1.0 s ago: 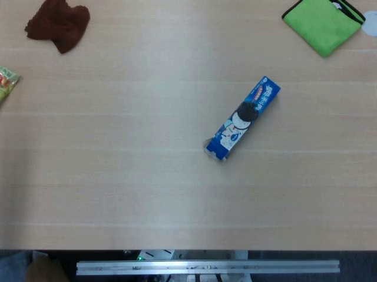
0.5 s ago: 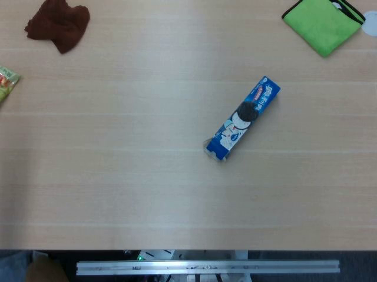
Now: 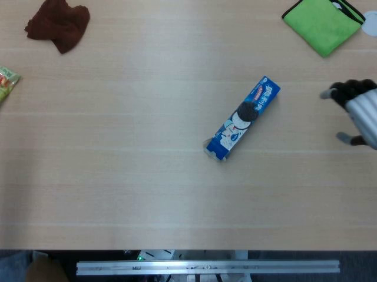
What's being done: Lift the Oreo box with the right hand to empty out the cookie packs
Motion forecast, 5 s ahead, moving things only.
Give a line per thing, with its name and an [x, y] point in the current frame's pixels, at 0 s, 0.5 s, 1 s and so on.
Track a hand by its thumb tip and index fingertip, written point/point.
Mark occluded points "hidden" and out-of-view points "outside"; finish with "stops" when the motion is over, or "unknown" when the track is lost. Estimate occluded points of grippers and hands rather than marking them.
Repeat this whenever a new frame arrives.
blue Oreo box: [243, 118] [243, 118] [243, 118] [243, 118] [242, 112] [243, 78] [247, 62] [256, 51] [250, 86] [234, 108] [234, 107]
silver five-fingered robot hand: [338, 135]/[321, 96] [285, 133]/[259, 98] [260, 133]/[232, 105] [251, 131]/[224, 105] [246, 122]/[226, 102] [243, 93]/[221, 76] [248, 84]/[222, 70] [257, 76]/[229, 63] [251, 101]/[227, 84] [243, 114]/[220, 88] [274, 100]/[251, 62]

